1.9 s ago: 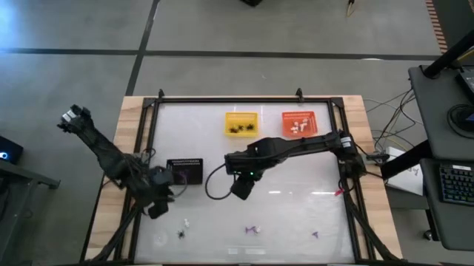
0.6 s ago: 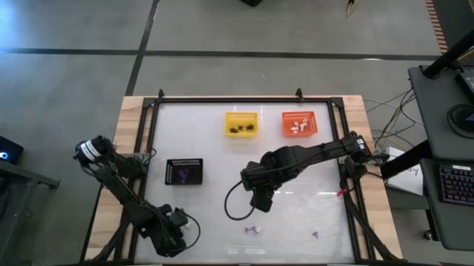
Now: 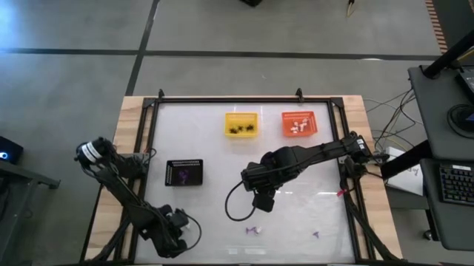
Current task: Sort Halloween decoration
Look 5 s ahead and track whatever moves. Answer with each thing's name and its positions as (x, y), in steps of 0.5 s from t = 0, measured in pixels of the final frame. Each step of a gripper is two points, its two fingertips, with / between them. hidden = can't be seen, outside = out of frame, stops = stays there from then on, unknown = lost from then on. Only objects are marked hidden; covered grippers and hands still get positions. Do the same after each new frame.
robot's left gripper: (181, 234)/(181, 234) (182, 230)/(182, 230) (195, 191)/(195, 191) (206, 156)/(206, 156) (221, 132)/(221, 132) (232, 121)/(232, 121) (234, 116)/(235, 119) (215, 127)/(215, 131) (199, 127)/(200, 131) (189, 128)/(190, 133) (187, 131)/(188, 135)
robot's right gripper: (264, 189)/(265, 184) (263, 185)/(264, 180) (261, 170)/(263, 166) (259, 157)/(262, 153) (262, 138)/(265, 134) (265, 126)/(268, 122) (265, 125)/(268, 122) (268, 140)/(271, 136) (258, 169)/(260, 165) (248, 179)/(250, 175) (246, 181)/(247, 177)

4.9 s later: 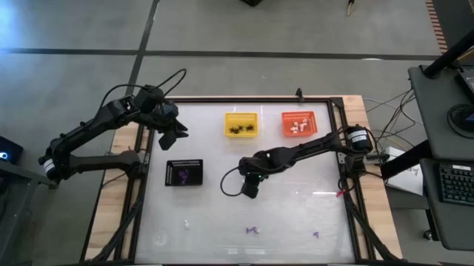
white toy ghost: hidden hidden (245, 180) hidden hidden hidden hidden hidden hidden (297, 126) hidden
robot's left gripper: (187, 131)/(188, 135) (187, 131)/(188, 135) (187, 131)/(188, 135) (190, 131)/(190, 136) (189, 132)/(190, 136) (190, 131)/(190, 136) (194, 130)/(195, 134) (203, 130)/(204, 134) (217, 137)/(217, 142) (230, 152)/(230, 156) (235, 163)/(236, 167)
robot's right gripper: (246, 181)/(247, 177) (245, 179)/(246, 176) (246, 184)/(248, 181) (246, 182)/(246, 182) (259, 164)/(259, 163) (284, 131)/(284, 130) (296, 126)/(297, 125) (297, 125)/(300, 123) (298, 122)/(303, 119) (298, 118)/(303, 115) (293, 121)/(298, 119)

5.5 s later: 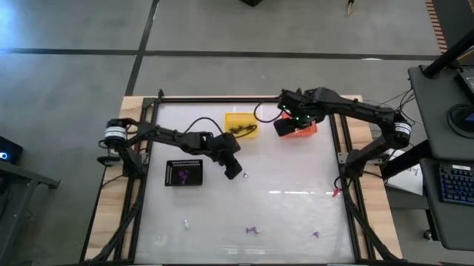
robot's left gripper: (238, 164)/(240, 167) (241, 168)/(243, 171) (243, 174)/(244, 176) (243, 177)/(245, 179) (245, 168)/(247, 170) (248, 175)/(248, 175) (231, 169)/(231, 169) (199, 167)/(199, 167) (192, 175)/(192, 175) (193, 172)/(194, 176) (194, 169)/(195, 174)
robot's right gripper: (289, 129)/(295, 126) (287, 133)/(293, 131) (286, 136)/(292, 133) (286, 136)/(292, 133) (285, 136)/(292, 133) (286, 136)/(292, 133) (286, 136)/(292, 133) (286, 137)/(292, 134) (284, 139)/(290, 136) (281, 168)/(285, 164) (269, 209)/(271, 203)

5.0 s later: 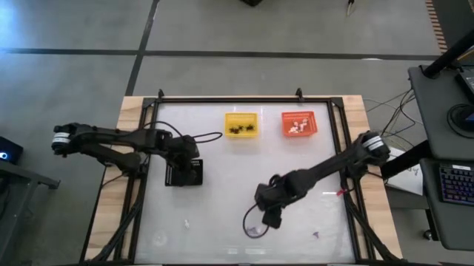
robot's left gripper: (194, 169)/(195, 174) (193, 169)/(194, 173) (191, 169)/(192, 173) (191, 169)/(192, 174) (191, 169)/(192, 174) (189, 169)/(190, 174) (188, 171)/(189, 176) (187, 173)/(188, 177) (187, 182)/(188, 185) (182, 189)/(184, 192) (175, 209)/(176, 212)
robot's right gripper: (269, 209)/(271, 203) (263, 228)/(263, 221) (260, 232)/(259, 225) (257, 236)/(257, 229) (257, 235)/(256, 230) (259, 230)/(259, 230) (280, 189)/(280, 189) (297, 144)/(297, 144) (303, 126)/(304, 126) (303, 122)/(306, 119) (306, 124)/(310, 119)

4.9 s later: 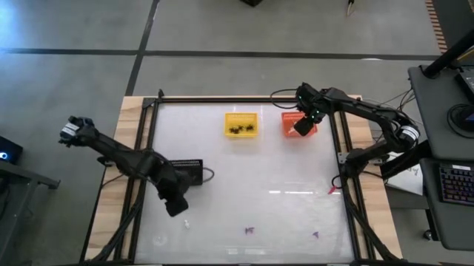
robot's left gripper: (175, 204)/(176, 208) (172, 216)/(179, 220) (178, 218)/(185, 220) (186, 224)/(193, 224) (184, 226)/(192, 225) (182, 225)/(190, 224) (185, 228)/(191, 227) (188, 229)/(188, 229) (203, 226)/(203, 226) (223, 201)/(223, 201) (239, 171)/(239, 171)
robot's right gripper: (305, 124)/(310, 120) (303, 116)/(308, 111) (305, 117)/(311, 112) (306, 117)/(311, 112) (306, 117)/(311, 112) (306, 117)/(311, 111) (307, 118)/(311, 112) (307, 118)/(312, 112) (298, 131)/(302, 127) (291, 150)/(291, 148) (272, 157)/(273, 155)

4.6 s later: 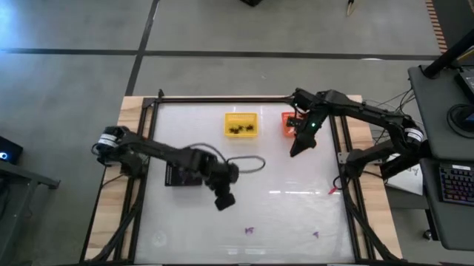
robot's left gripper: (227, 194)/(227, 195) (240, 167)/(240, 167) (247, 153)/(247, 153) (253, 148)/(253, 148) (251, 147)/(251, 147) (251, 146)/(251, 147) (251, 146)/(251, 146) (249, 146)/(249, 148) (236, 144)/(236, 149) (232, 146)/(232, 150) (230, 146)/(230, 151)
robot's right gripper: (291, 155)/(291, 152) (266, 154)/(267, 151) (255, 144)/(259, 142) (249, 143)/(254, 142) (253, 144)/(258, 143) (252, 144)/(257, 143) (253, 144)/(254, 144) (254, 144)/(254, 144) (277, 138)/(277, 138) (301, 119)/(301, 119) (301, 122)/(305, 120)

